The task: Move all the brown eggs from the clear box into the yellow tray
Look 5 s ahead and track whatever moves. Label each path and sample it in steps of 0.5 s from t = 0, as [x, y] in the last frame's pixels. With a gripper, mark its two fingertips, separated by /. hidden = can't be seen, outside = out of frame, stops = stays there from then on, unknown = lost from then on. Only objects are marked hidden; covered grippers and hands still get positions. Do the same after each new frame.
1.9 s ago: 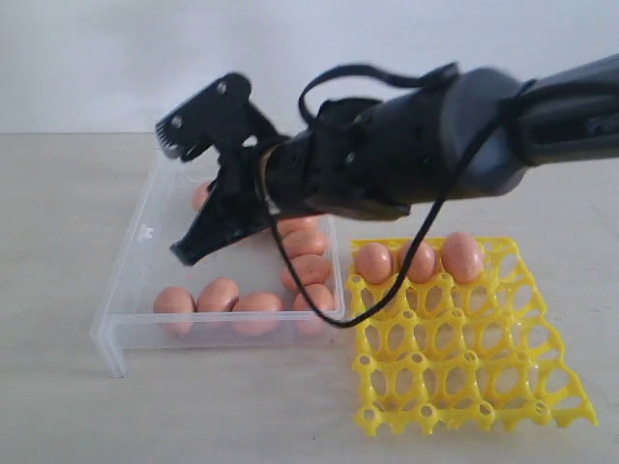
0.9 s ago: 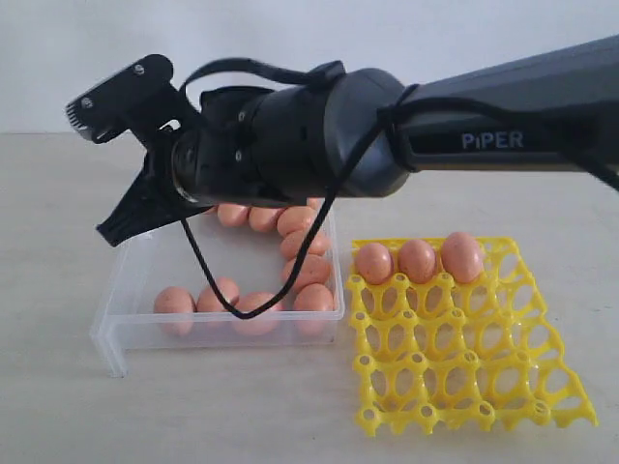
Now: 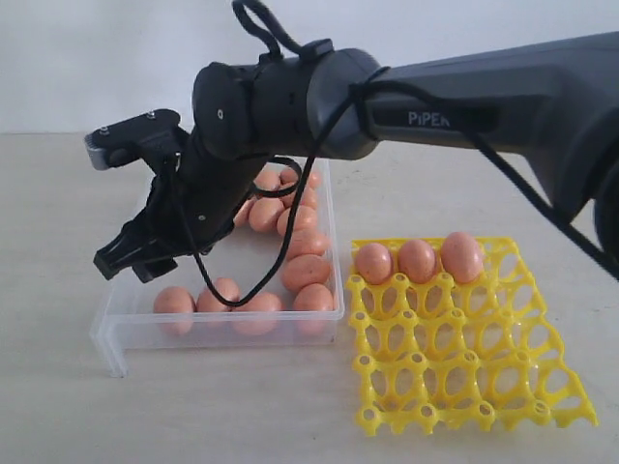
brown egg: [174, 310] [184, 310] [173, 273] [203, 219] [419, 164] [553, 197] hidden hidden [498, 263] stops
robot's right gripper: [141, 274]/[182, 250] [155, 320]/[193, 297] [157, 317]/[190, 296] [117, 219]/[155, 200] [378, 160]/[426, 153] [515, 190]/[564, 192] [495, 222]/[535, 215] [473, 229]/[509, 220] [468, 240]/[503, 232] [467, 240]/[502, 231] [464, 243]/[505, 232]

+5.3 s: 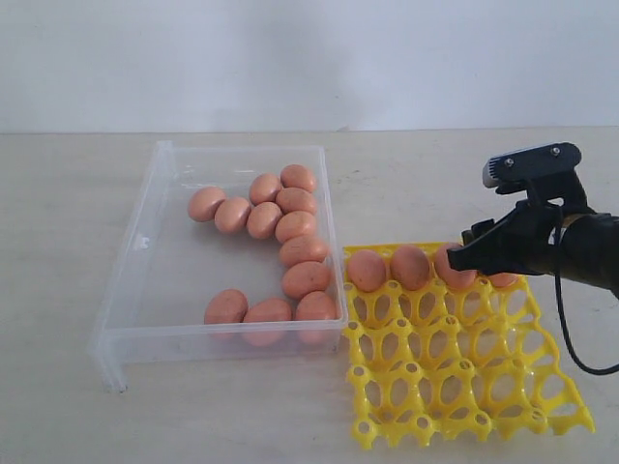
brown egg: [264, 219] [264, 219] [264, 219] [264, 219] [264, 219] hidden hidden [269, 218] [266, 232] [260, 243] [262, 248]
brown egg: [206, 204] [206, 204] [206, 204] hidden hidden [207, 205] [208, 204] [210, 204] [212, 202] [210, 202] [218, 199]
robot's right gripper: [463, 242]/[505, 231] [389, 112]/[394, 111] [206, 165]/[207, 165] [185, 228]/[207, 214] [155, 215]/[186, 198] [234, 256]/[271, 229] [228, 193]/[272, 169] [217, 185]/[258, 191] [226, 193]/[264, 196] [233, 229]/[263, 218] [232, 226]/[262, 215]

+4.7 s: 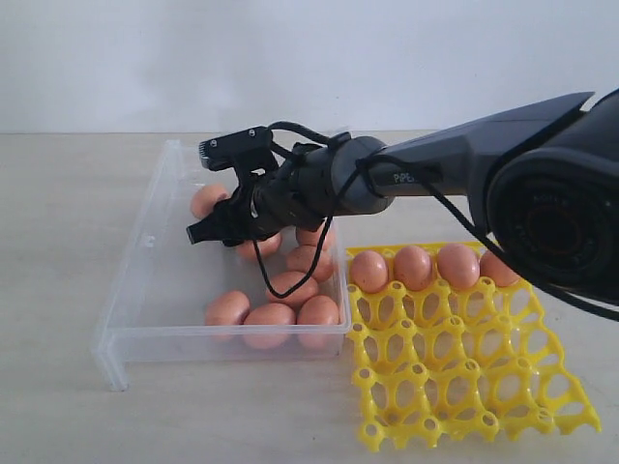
brown egg: [258, 244] [264, 252] [268, 255] [269, 255] [270, 256] [254, 255] [245, 249] [245, 246] hidden hidden hidden
brown egg: [209, 202] [224, 196] [230, 195] [236, 219] [227, 234] [231, 218] [234, 213] hidden [203, 240] [201, 227] [217, 222]
robot's right gripper: [227, 226]/[257, 215] [240, 212]/[270, 201] [280, 204]/[281, 204] [269, 210]/[272, 208] [233, 251]/[275, 233] [229, 265]/[271, 250] [226, 257]/[263, 242] [225, 256]/[262, 240] [249, 243]/[251, 242] [232, 233]/[256, 218] [208, 196]/[244, 180]

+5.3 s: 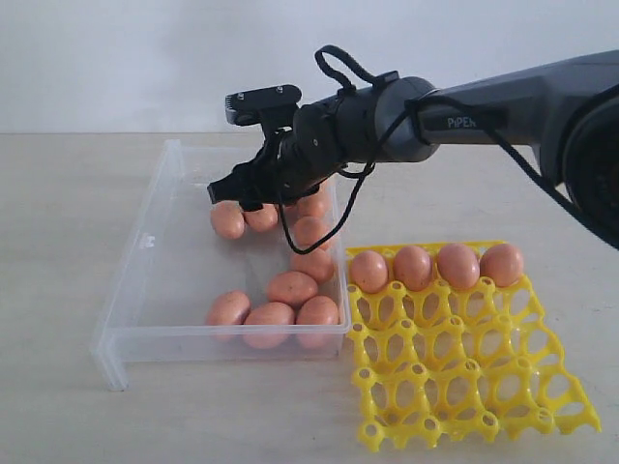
brown egg: [260, 215] [261, 214] [263, 214] [264, 214] hidden [376, 168] [399, 242] [384, 288] [367, 290] [367, 294] [372, 301]
brown egg: [227, 219] [222, 221] [220, 221] [223, 221] [235, 221] [262, 230] [277, 238] stops
robot's right gripper: [241, 198]/[276, 188] [244, 216]/[278, 204] [240, 210]/[274, 198] [244, 215]/[273, 205] [246, 210]/[276, 199] [275, 133]/[315, 124] [395, 231]/[436, 224] [349, 294]/[384, 280] [341, 293]/[376, 278] [344, 296]/[379, 280] [335, 301]/[382, 276]

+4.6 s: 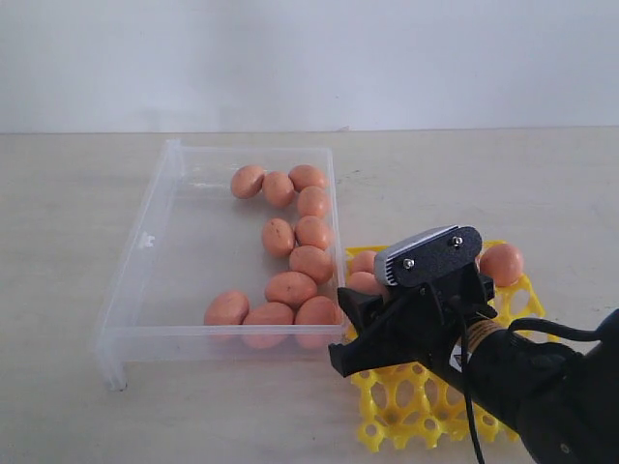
brown egg: [279, 238] [279, 238] [279, 238] [279, 238] [279, 238] [279, 238] [279, 238] [279, 238] [275, 242] [275, 245] [269, 221]
robot's right gripper: [343, 297]/[377, 280] [333, 292]/[380, 266] [408, 205]/[435, 204] [372, 307]/[373, 306] [380, 325]/[380, 325] [347, 203]/[347, 203] [286, 216]/[286, 216] [246, 226]/[283, 208] [238, 232]/[274, 217] [245, 257]/[281, 242] [251, 258]/[279, 245]

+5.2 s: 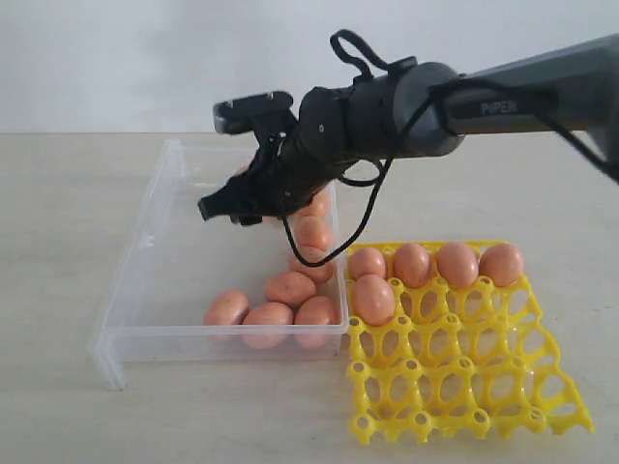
brown egg: [265, 204] [326, 80] [475, 29] [521, 120] [503, 143] [471, 181] [457, 195] [506, 135] [402, 252] [384, 261] [415, 286]
robot's right gripper: [237, 221]/[267, 211] [289, 113]/[331, 112] [450, 36]/[503, 29] [472, 143]/[522, 137] [461, 158]/[510, 148] [447, 185]/[494, 172] [411, 211]/[451, 194] [515, 58]/[559, 65] [387, 267]/[401, 252] [361, 276]/[377, 256] [395, 304]/[416, 283]

